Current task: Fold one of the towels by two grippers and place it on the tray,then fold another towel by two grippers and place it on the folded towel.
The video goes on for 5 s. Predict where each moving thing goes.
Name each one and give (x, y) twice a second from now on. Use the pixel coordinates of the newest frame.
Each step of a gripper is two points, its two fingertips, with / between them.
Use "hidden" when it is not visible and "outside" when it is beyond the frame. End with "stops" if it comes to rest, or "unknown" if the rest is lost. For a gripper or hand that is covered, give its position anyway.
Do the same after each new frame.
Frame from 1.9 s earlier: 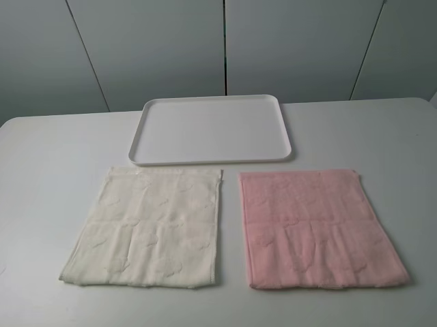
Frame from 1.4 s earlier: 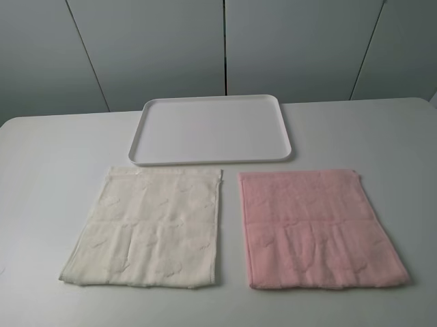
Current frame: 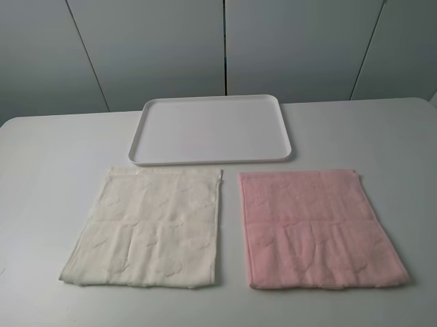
left gripper: outside outside outside (66, 184)/(66, 140) (57, 270)/(76, 222) (56, 287)/(81, 237) (56, 304)/(85, 251) (54, 308)/(84, 255) (53, 312)/(84, 258) stops
right gripper: outside outside (372, 75)/(394, 14) (295, 170)/(302, 102) (251, 256)/(238, 183) (238, 279)/(228, 208) (225, 302)/(218, 234) (221, 310)/(216, 242) (218, 318)/(214, 249) (215, 319)/(213, 252) (212, 321)/(213, 254)

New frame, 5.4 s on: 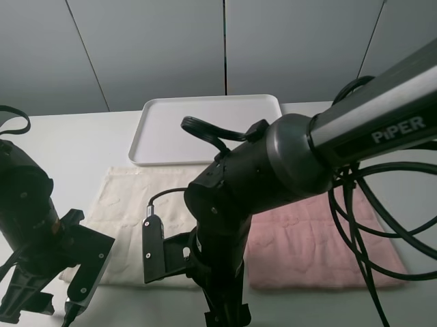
cream towel: (151, 228) (151, 228) (151, 228) (151, 229) (150, 230) (151, 231) (153, 231) (156, 229) (158, 215) (157, 200) (160, 195)
left gripper: (53, 312)/(84, 258) (53, 312)/(84, 258) (53, 312)/(84, 258) (53, 312)/(84, 258) (54, 312)/(85, 259) (61, 298)/(82, 263) (72, 277)/(78, 267) (81, 261)/(83, 256) (90, 231)/(92, 226) (90, 207)/(92, 202) (88, 186)/(90, 181)
right gripper: (210, 322)/(212, 255) (209, 320)/(212, 255) (206, 319)/(210, 255) (202, 319)/(207, 259) (201, 299)/(204, 272) (201, 285)/(203, 279) (201, 284)/(203, 278) (200, 274)/(201, 268) (196, 237)/(198, 231) (203, 209)/(205, 204) (216, 185)/(219, 181)

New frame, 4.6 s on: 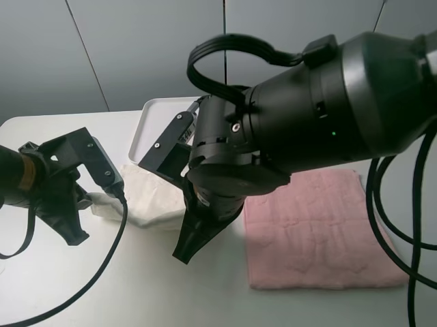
cream towel: (157, 198) (160, 194) (170, 193) (170, 192) (171, 191) (171, 191) (171, 191) (171, 191) (168, 193) (165, 196) (162, 198)
left gripper: (90, 204)/(92, 200) (89, 184)/(90, 180) (109, 181)/(111, 177) (103, 186)/(110, 173) (98, 191)/(109, 169) (106, 182)/(93, 172) (83, 183)/(117, 187) (85, 194)/(123, 197) (80, 197)/(119, 200) (76, 199)/(115, 204) (72, 201)/(111, 207)
right gripper: (204, 206)/(206, 201) (217, 183)/(220, 179) (224, 182)/(228, 177) (218, 185)/(234, 170) (211, 189)/(240, 163) (212, 191)/(248, 167) (209, 193)/(249, 170) (211, 199)/(251, 174) (206, 198)/(248, 176) (200, 196)/(244, 178) (196, 196)/(240, 181)

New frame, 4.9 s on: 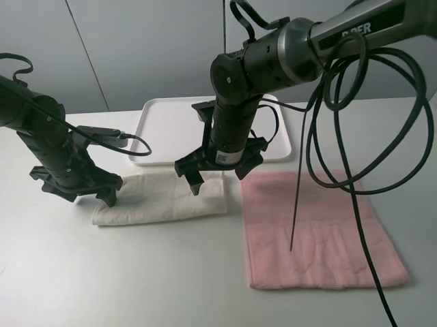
cream towel: (163, 198) (161, 199) (161, 200) (161, 200) (161, 200) (159, 200) (149, 198) (137, 197) (132, 202) (127, 204) (111, 200)
left gripper: (72, 201)/(111, 206) (71, 202)/(111, 207) (71, 202)/(111, 208) (71, 203)/(110, 209) (71, 203)/(110, 209) (71, 203)/(110, 209) (71, 203)/(110, 209) (71, 203)/(110, 209) (71, 203)/(110, 209) (71, 205)/(109, 212) (62, 180)/(101, 189)
right gripper: (196, 195)/(240, 179) (196, 203)/(239, 188) (196, 203)/(235, 190) (198, 203)/(231, 192) (203, 203)/(224, 194) (203, 200)/(213, 194) (182, 189)/(189, 185) (153, 182)/(158, 179) (132, 190)/(137, 187) (124, 187)/(128, 185) (122, 184)/(127, 182)

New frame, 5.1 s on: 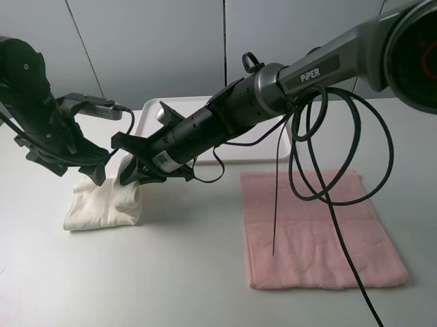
cream towel: (109, 200) (99, 198) (102, 197) (115, 191) (128, 187) (132, 190) (132, 190) (129, 189) (126, 187) (121, 187) (118, 190)
left gripper: (61, 176)/(100, 185) (51, 163)/(91, 171) (45, 150)/(86, 159) (41, 166)/(82, 176) (46, 176)/(85, 185) (45, 182)/(85, 189) (54, 188)/(92, 193) (55, 189)/(94, 194) stops
right gripper: (122, 184)/(126, 182) (117, 181)/(122, 180) (127, 182)/(131, 180) (143, 177)/(148, 175) (155, 172)/(160, 169) (162, 177)/(167, 174) (163, 178)/(168, 174) (156, 173)/(162, 170) (149, 169)/(155, 166) (138, 167)/(143, 164) (124, 173)/(129, 171)

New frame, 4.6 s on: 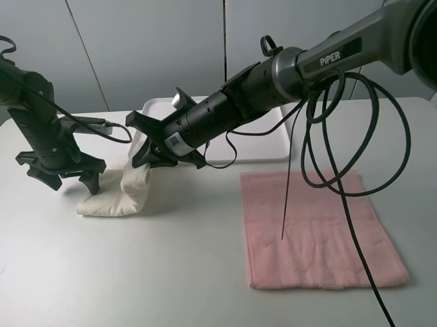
cream towel: (119, 187) (117, 191) (114, 193) (111, 193) (109, 193) (109, 193) (109, 193) (107, 192) (105, 192) stops
left gripper: (57, 190)/(95, 195) (57, 190)/(95, 195) (57, 189)/(95, 193) (57, 189)/(93, 192) (56, 189)/(92, 190) (56, 189)/(92, 191) (56, 189)/(92, 191) (55, 180)/(92, 184) (44, 162)/(84, 166) (32, 150)/(75, 154) (24, 132)/(68, 136)
right gripper: (134, 167)/(139, 164) (121, 175)/(125, 173) (115, 178)/(120, 176) (106, 179)/(111, 178) (99, 180)/(104, 179) (99, 181)/(104, 180) (100, 182)/(104, 181) (98, 181)/(103, 180) (98, 180)/(102, 179) (87, 177)/(115, 185) (68, 173)/(111, 185)

